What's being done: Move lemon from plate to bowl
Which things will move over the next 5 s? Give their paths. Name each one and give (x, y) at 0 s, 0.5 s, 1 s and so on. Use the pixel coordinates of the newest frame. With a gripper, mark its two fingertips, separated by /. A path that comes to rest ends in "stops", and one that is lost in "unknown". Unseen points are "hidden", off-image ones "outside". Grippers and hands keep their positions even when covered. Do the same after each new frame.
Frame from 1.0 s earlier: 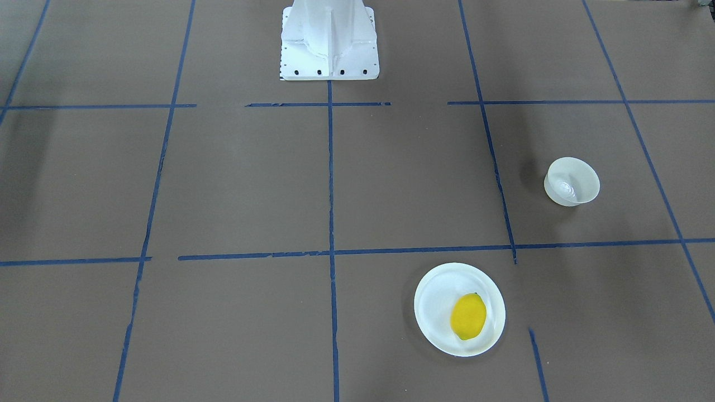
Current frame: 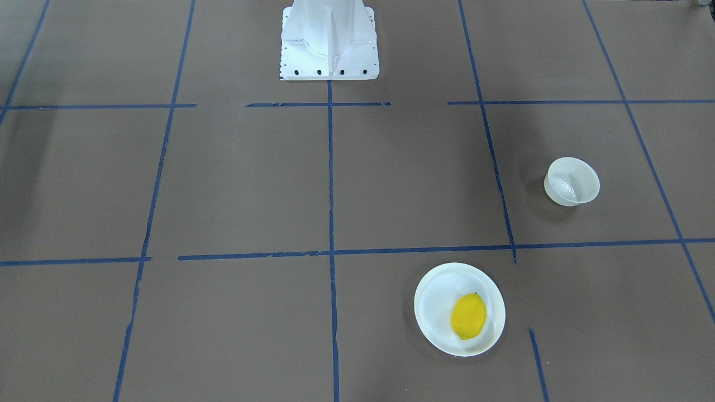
yellow lemon: (468, 316) (468, 316) (468, 316) (468, 316) (468, 316) (471, 317) (477, 319) (483, 321) (505, 295) (553, 221) (571, 192)
robot's left gripper: outside (707, 184)/(657, 171) (588, 225)/(541, 215) (531, 286)/(485, 281) (501, 303)/(458, 300) (492, 314)/(450, 311) (481, 315)/(441, 312) (479, 321)/(449, 320) (513, 290)/(484, 289) (554, 220)/(526, 218) (595, 173)/(568, 172)

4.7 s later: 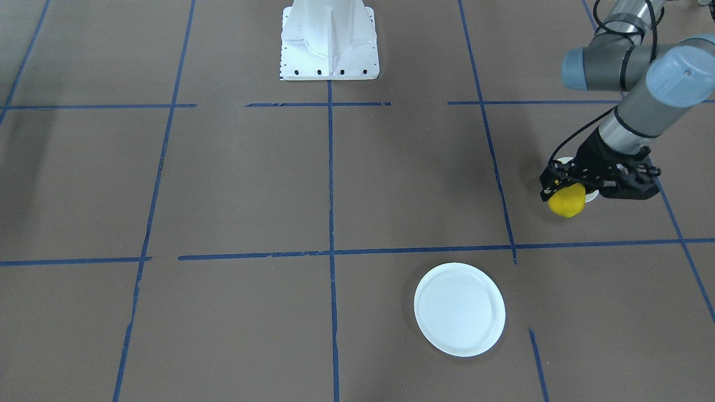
yellow lemon: (567, 199) (572, 190) (577, 180) stops
robot's left gripper: (571, 200)/(543, 199) (597, 171)/(571, 170) (592, 171)/(565, 170) (592, 170)/(556, 168) (617, 172)/(579, 165) (698, 167)/(654, 158) outside outside outside outside outside

